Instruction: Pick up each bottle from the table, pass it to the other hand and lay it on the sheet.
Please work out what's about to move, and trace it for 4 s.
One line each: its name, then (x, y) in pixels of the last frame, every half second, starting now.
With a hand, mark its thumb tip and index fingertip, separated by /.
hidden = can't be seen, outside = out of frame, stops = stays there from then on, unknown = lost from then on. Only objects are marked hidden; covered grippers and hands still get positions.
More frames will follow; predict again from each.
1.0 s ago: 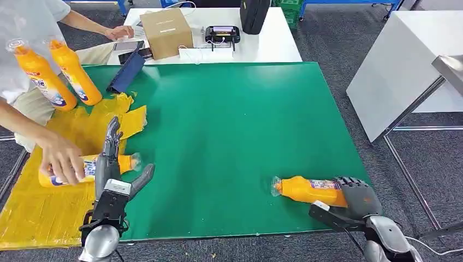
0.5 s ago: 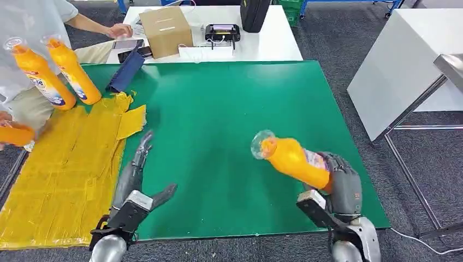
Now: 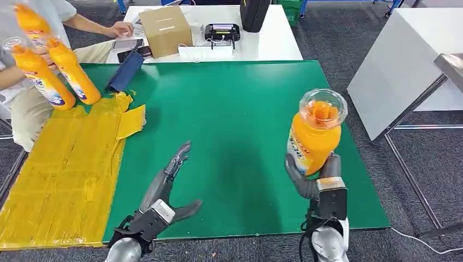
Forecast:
orange bottle: (315, 138) (202, 163) (191, 176) (192, 178) (148, 153) (100, 140) (92, 160) (100, 158) (103, 153)
orange bottle: (38, 33) (74, 48) stops
left robot hand: (200, 203)/(190, 144) (208, 191)/(187, 142) (208, 192)/(190, 126) (209, 193)/(202, 157) (173, 155)/(153, 130) (137, 138)/(120, 112) (131, 157)/(117, 134) (151, 164)/(136, 130) (141, 176)/(113, 140)
right robot hand: (289, 156)/(327, 146) (205, 197)/(216, 163) (192, 205)/(205, 172) (195, 207)/(206, 172) (212, 194)/(240, 144) (243, 175)/(287, 127) (252, 170)/(294, 122) (259, 176)/(302, 131) (267, 198)/(310, 151)
human hand on the left: (49, 49)/(59, 61) (67, 65)/(77, 67) (85, 34)/(90, 41) (109, 39)/(114, 43) (111, 42)/(119, 42) (112, 44)/(123, 42) (112, 42)/(118, 44) (109, 40)/(114, 44) (107, 39)/(113, 43)

